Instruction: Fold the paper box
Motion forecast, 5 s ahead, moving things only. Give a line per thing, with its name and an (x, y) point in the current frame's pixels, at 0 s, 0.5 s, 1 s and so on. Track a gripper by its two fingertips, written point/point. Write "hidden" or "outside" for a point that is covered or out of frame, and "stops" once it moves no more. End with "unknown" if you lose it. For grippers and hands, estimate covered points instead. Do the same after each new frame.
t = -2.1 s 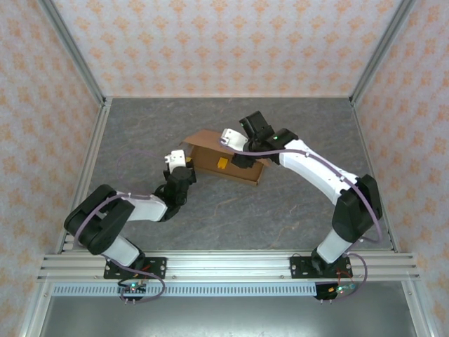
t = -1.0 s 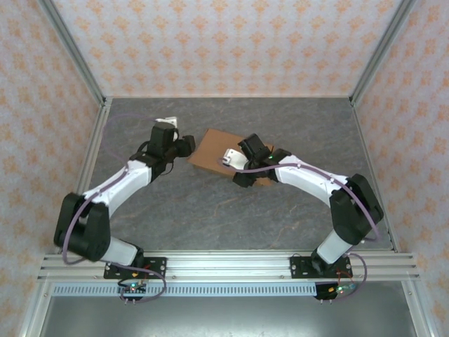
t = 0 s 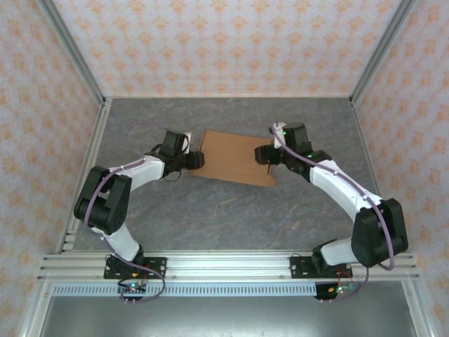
robot's left gripper: (190, 160)/(202, 160) (193, 162)/(204, 160) (193, 163)/(204, 161) (190, 156)/(204, 154) (192, 159)/(206, 158) (192, 170)/(207, 171) (191, 170)/(207, 172) (194, 168)/(210, 171) (193, 162)/(210, 166) (197, 165)/(212, 168) (199, 170)/(212, 173)
robot's right gripper: (257, 153)/(273, 149) (263, 163)/(275, 166) (262, 162)/(276, 165) (263, 158)/(277, 161) (264, 161)/(279, 163) (264, 168)/(280, 169) (265, 173)/(281, 174) (262, 175)/(278, 175) (265, 172)/(282, 173) (261, 172)/(277, 174) (260, 173)/(275, 174)

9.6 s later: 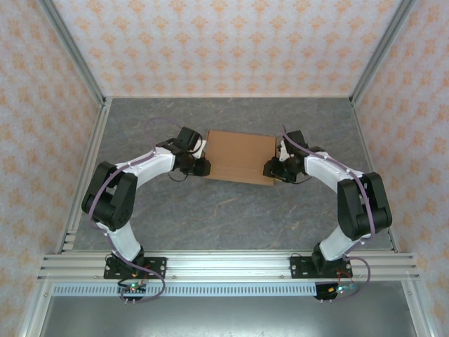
robot's right gripper: (265, 174)/(274, 177) (265, 173)/(273, 176) (266, 169)/(275, 172) (268, 171)/(278, 174) (267, 168)/(281, 172) (267, 167)/(280, 171) (267, 172)/(276, 175) (266, 172)/(274, 175) (267, 170)/(274, 174) (267, 166)/(277, 170) (269, 166)/(282, 170)

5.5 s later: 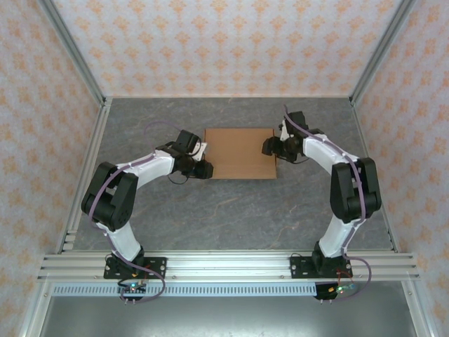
robot's left gripper: (204, 174)/(211, 174) (204, 173)/(211, 173) (204, 173)/(211, 173) (201, 172)/(212, 173) (193, 165)/(208, 167) (196, 137)/(211, 139) (216, 120)/(230, 126) (220, 132)/(232, 137) (219, 142)/(228, 144) (217, 149)/(225, 150) (217, 153)/(223, 152)
robot's right gripper: (265, 151)/(279, 155) (265, 152)/(276, 155) (265, 151)/(275, 155) (265, 152)/(275, 155) (265, 151)/(278, 154) (273, 145)/(287, 150) (250, 184)/(264, 191) (246, 170)/(254, 178) (257, 163)/(260, 166) (256, 160)/(257, 163) (261, 161)/(263, 164)

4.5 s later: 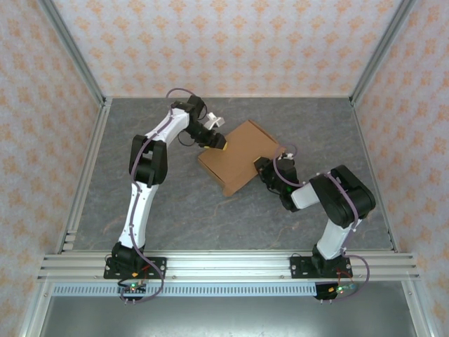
robot's left gripper: (217, 149)/(225, 150) (217, 153)/(223, 152) (214, 156)/(219, 155) (214, 160)/(219, 158) (218, 163)/(222, 161) (221, 166)/(226, 164) (220, 168)/(226, 166) (220, 168)/(227, 167) (219, 168)/(228, 167) (211, 160)/(223, 161) (190, 143)/(206, 145)
robot's right gripper: (256, 160)/(257, 164) (261, 161)/(263, 164) (260, 159)/(260, 159) (259, 154)/(259, 154) (259, 152)/(260, 153) (258, 147)/(259, 148) (257, 141)/(258, 142) (253, 139)/(254, 140) (250, 134)/(251, 136) (249, 133)/(250, 134) (245, 131)/(246, 132)

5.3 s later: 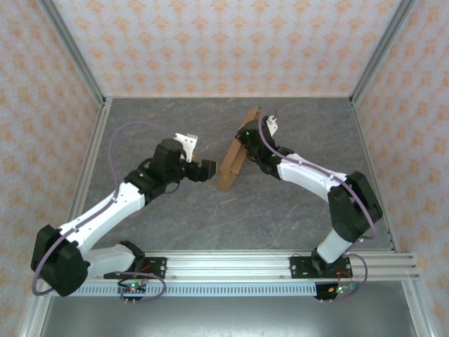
brown cardboard box: (239, 151) (239, 150) (240, 149) (239, 148) (231, 143) (234, 151) (236, 158) (236, 162) stops
robot's left gripper: (194, 157)/(214, 163) (212, 161)/(234, 174) (219, 164)/(237, 176) (223, 166)/(234, 173) (211, 159)/(222, 166) (207, 163)/(215, 173) (204, 166)/(208, 179) (203, 163)/(205, 176) stops
robot's right gripper: (243, 130)/(245, 131) (242, 129)/(243, 130) (242, 129)/(243, 130) (241, 127)/(244, 130) (247, 122)/(256, 130) (266, 117)/(279, 119) (273, 136)/(285, 131) (272, 133)/(283, 127) (276, 137)/(280, 134) (276, 135)/(277, 134) (275, 132)/(275, 132)

